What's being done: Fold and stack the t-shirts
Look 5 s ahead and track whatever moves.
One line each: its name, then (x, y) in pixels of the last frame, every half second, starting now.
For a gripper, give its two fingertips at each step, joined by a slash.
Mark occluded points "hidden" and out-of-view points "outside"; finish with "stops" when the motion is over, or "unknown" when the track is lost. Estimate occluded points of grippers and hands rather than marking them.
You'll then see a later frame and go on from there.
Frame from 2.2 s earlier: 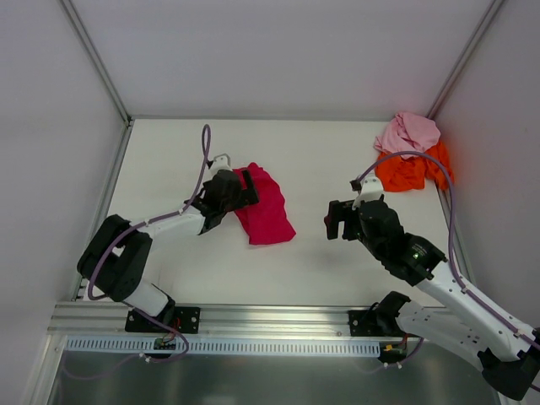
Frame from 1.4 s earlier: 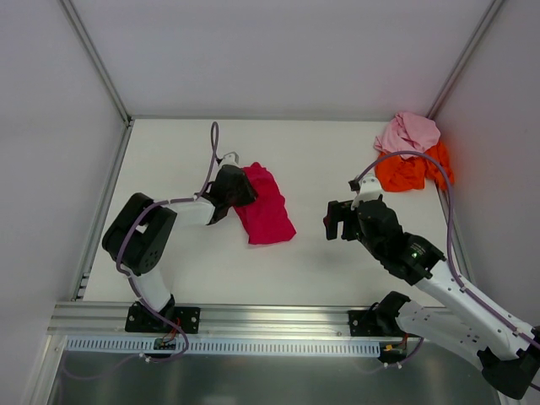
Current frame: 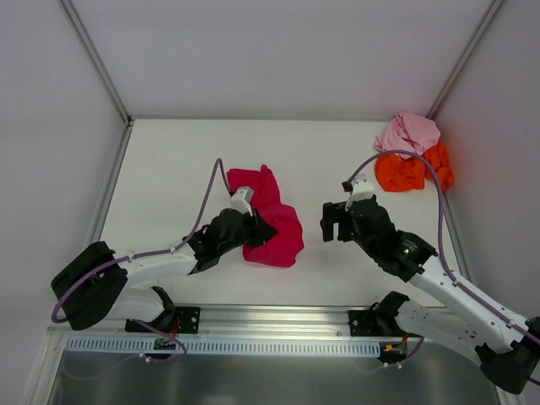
robot's left gripper: (275, 230)/(276, 230) (265, 239)/(266, 239) (242, 239)/(266, 235) (231, 234)/(254, 230) (229, 248)/(252, 243) (242, 236)/(266, 239) (246, 220)/(271, 226) (276, 234)/(277, 235) (279, 234)/(279, 234) (276, 224)/(276, 224) (247, 239)/(265, 240)

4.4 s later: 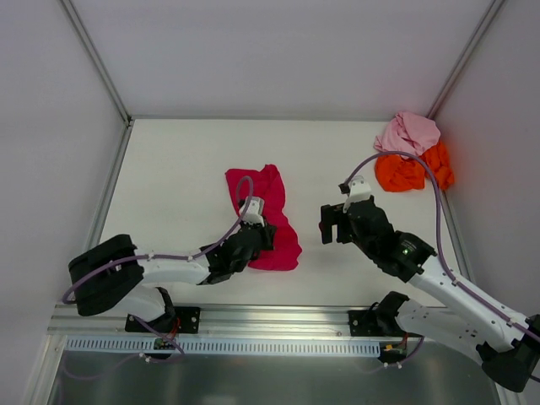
crimson red t-shirt: (262, 218) (262, 218) (262, 218) (263, 218) (263, 218) (263, 219) (263, 219) (263, 218) (263, 218) (256, 217) (251, 211)
robot's left gripper: (275, 226)/(276, 226) (255, 235)/(266, 235) (240, 249)/(260, 247) (249, 256)/(269, 254) (252, 258)/(272, 255) (240, 254)/(263, 251) (237, 262)/(262, 259) (254, 258)/(274, 256) (262, 252)/(262, 252) (253, 226)/(254, 226) (240, 228)/(241, 228)

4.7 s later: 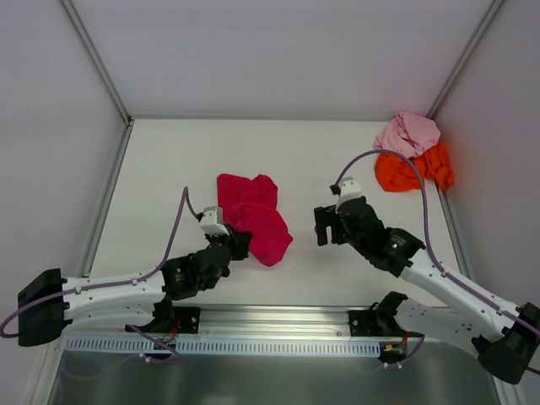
crimson red t-shirt: (252, 217) (250, 207) (248, 198) (245, 189) stops
robot's left gripper: (248, 231)/(249, 231) (236, 222)/(237, 222) (232, 195)/(233, 194) (240, 171)/(241, 170) (237, 165)/(238, 165) (231, 169)/(257, 160) (216, 170)/(241, 159) (237, 179)/(261, 170) (242, 183)/(265, 172) (249, 155)/(271, 150) (247, 170)/(253, 159)
robot's right gripper: (316, 228)/(343, 220) (314, 229)/(341, 221) (310, 233)/(335, 224) stops

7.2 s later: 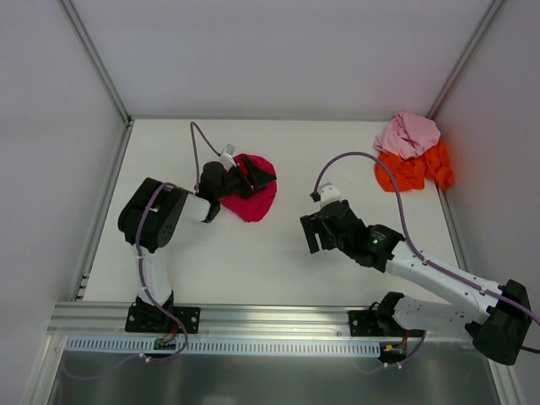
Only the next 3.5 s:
robot's left gripper: (266, 185)/(276, 177) (239, 185)/(255, 176) (220, 189)/(240, 179) (212, 189)/(234, 178) (249, 197)/(268, 192) (273, 184)/(289, 183) (286, 186)/(301, 185) (278, 176)/(294, 171)
robot's right gripper: (308, 237)/(332, 226) (308, 237)/(332, 226) (308, 237)/(332, 226) (308, 237)/(332, 227) (307, 238)/(331, 227) (310, 235)/(334, 225) (335, 219)/(361, 216) (338, 218)/(364, 215)

